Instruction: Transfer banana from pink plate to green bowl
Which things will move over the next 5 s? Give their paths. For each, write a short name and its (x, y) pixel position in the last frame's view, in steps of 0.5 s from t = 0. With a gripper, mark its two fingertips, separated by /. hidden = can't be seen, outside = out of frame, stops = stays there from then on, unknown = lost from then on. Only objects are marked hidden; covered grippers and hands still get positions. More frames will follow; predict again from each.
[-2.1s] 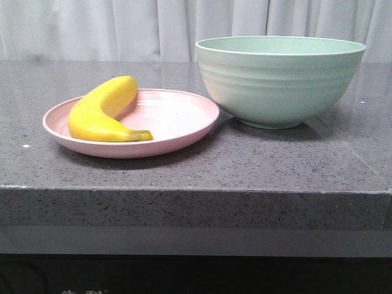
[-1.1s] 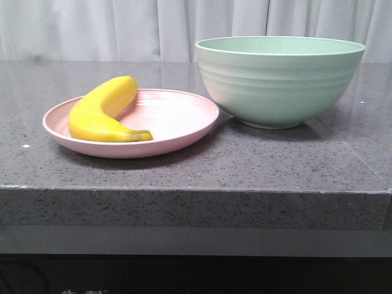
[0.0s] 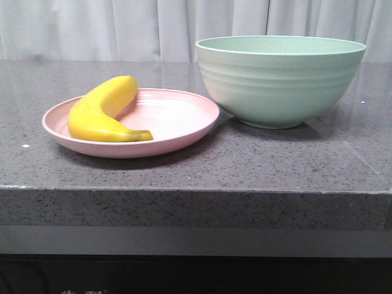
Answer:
yellow banana: (102, 110) (102, 110) (102, 110) (102, 110) (102, 110) (101, 110) (83, 36) (56, 13) (57, 14) (69, 14) (118, 7)
pink plate: (131, 123) (131, 123) (131, 123) (131, 123) (131, 123) (128, 128) stops
robot's left gripper: outside outside outside/(15, 9) (67, 95)/(106, 91) (71, 120)/(109, 118) (81, 117)/(103, 115) (96, 37)/(118, 33) outside outside outside outside

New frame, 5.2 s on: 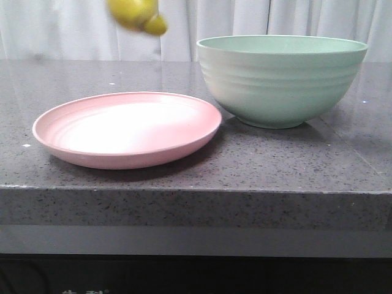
yellow banana: (136, 5) (268, 46) (264, 54) (261, 61) stops
robot's right gripper: outside outside outside/(281, 6) outside outside outside outside outside stops

